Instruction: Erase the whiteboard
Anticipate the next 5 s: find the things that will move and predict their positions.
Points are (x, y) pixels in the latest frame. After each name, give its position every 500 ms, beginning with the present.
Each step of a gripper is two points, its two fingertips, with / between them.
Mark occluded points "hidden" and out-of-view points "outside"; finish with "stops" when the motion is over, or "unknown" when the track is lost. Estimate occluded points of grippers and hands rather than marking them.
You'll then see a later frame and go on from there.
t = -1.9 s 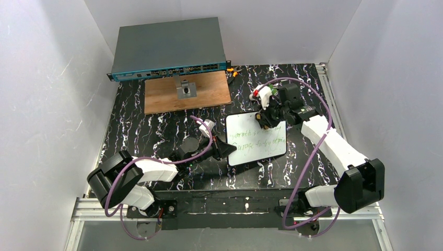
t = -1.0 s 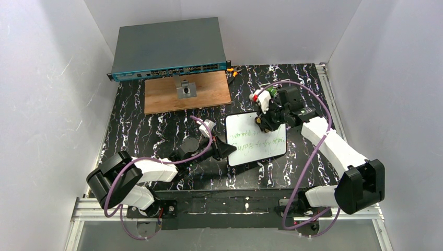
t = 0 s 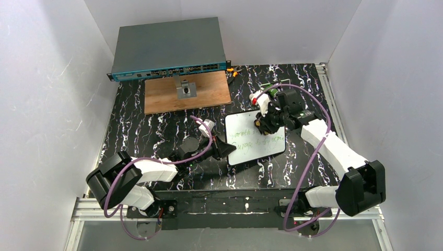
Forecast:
yellow and black eraser: (261, 127) (264, 124) (260, 130) (263, 128) (265, 125) (264, 128) (266, 126) (264, 130) (270, 125) (264, 129) (266, 128)
robot's right gripper: (260, 128)/(262, 125) (263, 123)/(265, 121) (259, 132)/(260, 130) (265, 123)/(267, 120) (265, 124)/(267, 122) (262, 129)/(263, 127) (268, 122)/(270, 120) (262, 132)/(264, 129) (267, 126)/(269, 124) (268, 122)/(270, 120) (262, 132)/(264, 129)

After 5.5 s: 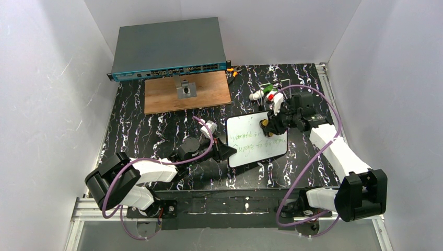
robot's right gripper: (265, 128)/(267, 126) (263, 131)/(264, 129) (270, 124)/(272, 122) (265, 128)/(266, 126) (268, 126)/(270, 124) (266, 128)/(268, 126) (264, 130)/(266, 128) (272, 122)/(274, 120) (265, 131)/(266, 129) (271, 125)/(273, 124) (270, 125)/(273, 123)

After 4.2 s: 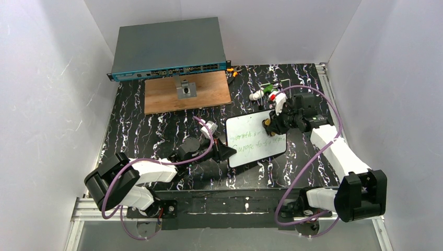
yellow and black eraser: (269, 128) (269, 127) (269, 127) (276, 120) (275, 123) (278, 122) (276, 124) stops
robot's right gripper: (268, 128)/(270, 126) (267, 129)/(268, 127) (276, 120)/(278, 119) (267, 126)/(269, 125) (274, 123)/(276, 122) (277, 121)/(279, 120) (268, 131)/(269, 129) (272, 126)/(274, 124) (275, 123)/(277, 122) (268, 128)/(269, 126) (275, 123)/(277, 121)

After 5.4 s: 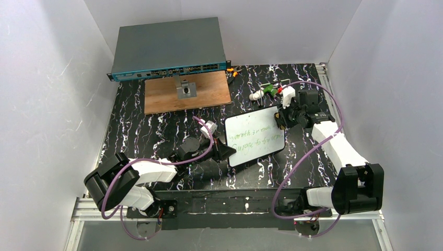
robot's right gripper: (279, 121)/(281, 119) (273, 125)/(275, 123) (276, 120)/(278, 119) (280, 116)/(283, 114) (276, 118)/(278, 116) (278, 119)/(281, 118) (275, 124)/(278, 123) (273, 128)/(274, 126) (281, 124)/(283, 123) (279, 122)/(281, 121) (284, 121)/(287, 120)

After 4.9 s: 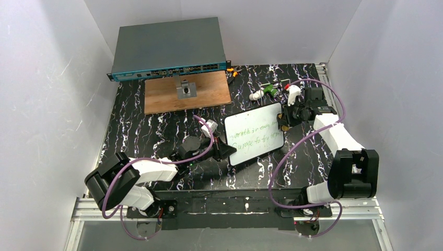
yellow and black eraser: (283, 122) (286, 118) (278, 117) (283, 116) (271, 119) (259, 123) (267, 120) (253, 125) (242, 127) (261, 121) (267, 121)
robot's right gripper: (280, 122)/(282, 121) (284, 118)/(286, 117) (274, 116)/(276, 116) (283, 114)/(286, 114) (268, 118)/(270, 117) (247, 130)/(248, 128) (261, 122)/(263, 120) (255, 122)/(257, 121) (241, 127)/(243, 124) (266, 118)/(268, 117) (260, 125)/(262, 123)

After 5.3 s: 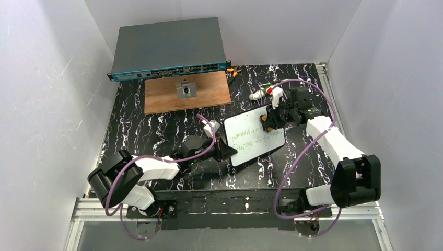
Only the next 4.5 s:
yellow and black eraser: (267, 123) (260, 129) (273, 126) (280, 120) (275, 115) (248, 127) (243, 130) (246, 130) (278, 128) (294, 132)
robot's left gripper: (237, 151)/(238, 151) (236, 152)/(237, 152) (236, 151)/(236, 152) (235, 151)/(236, 152) (235, 151)/(236, 151) (237, 154)/(237, 155) (238, 153)/(239, 153) (239, 154)/(239, 154) (232, 153)/(232, 154) (225, 152)/(226, 152)
robot's right gripper: (265, 124)/(267, 122) (258, 130)/(260, 128) (274, 125)/(276, 124) (279, 121)/(281, 120) (275, 112)/(278, 111) (241, 131)/(242, 129) (251, 122)/(253, 120) (252, 130)/(254, 128) (285, 126)/(288, 125) (294, 134)/(296, 133)

